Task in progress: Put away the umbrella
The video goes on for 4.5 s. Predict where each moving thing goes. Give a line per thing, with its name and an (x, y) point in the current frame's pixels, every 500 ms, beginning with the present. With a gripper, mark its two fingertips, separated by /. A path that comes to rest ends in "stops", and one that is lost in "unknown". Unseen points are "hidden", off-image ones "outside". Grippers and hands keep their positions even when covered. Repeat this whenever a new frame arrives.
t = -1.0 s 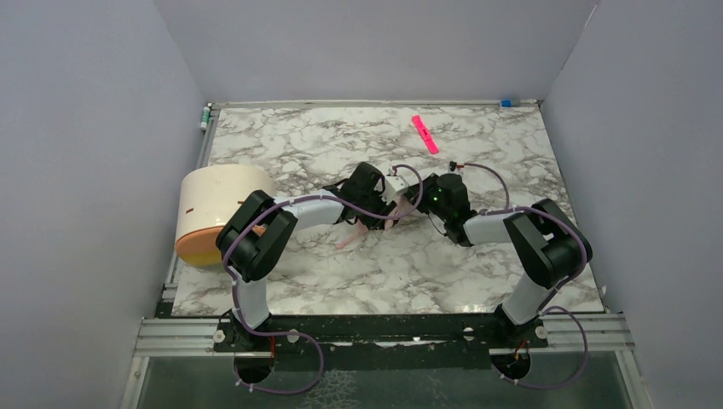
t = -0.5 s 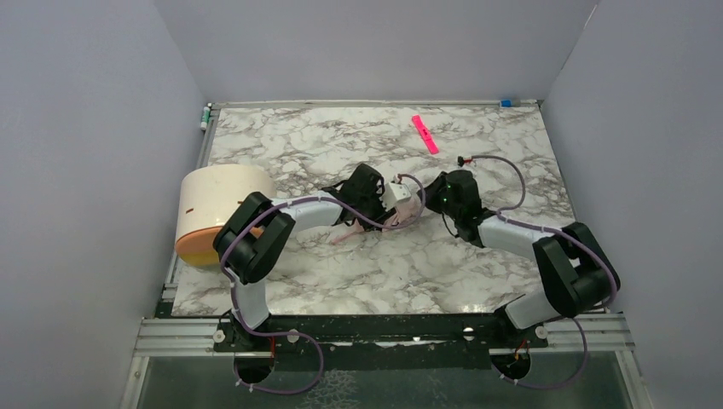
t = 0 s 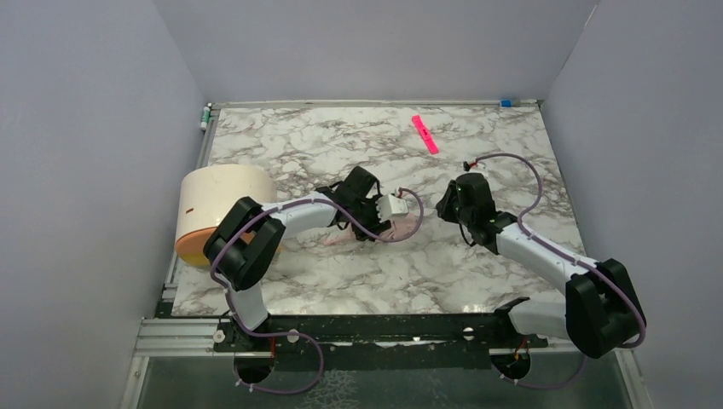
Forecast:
folded pink umbrella: (383, 226) (383, 226) (383, 226) (385, 225) (394, 221) (400, 218) stops
robot's left gripper: (375, 223)/(377, 236) (366, 204)/(375, 225) (329, 213)/(329, 213) (335, 232)/(335, 232) (359, 227)/(359, 227) (359, 214)/(365, 217) (307, 186)/(338, 192) (280, 203)/(314, 202) stops
robot's right gripper: (438, 205)/(443, 206) (437, 212)/(442, 213) (431, 208)/(436, 209) (423, 219)/(426, 219) (416, 223)/(418, 223) (447, 201)/(457, 202) (469, 184)/(499, 187) (481, 201)/(517, 205) stops

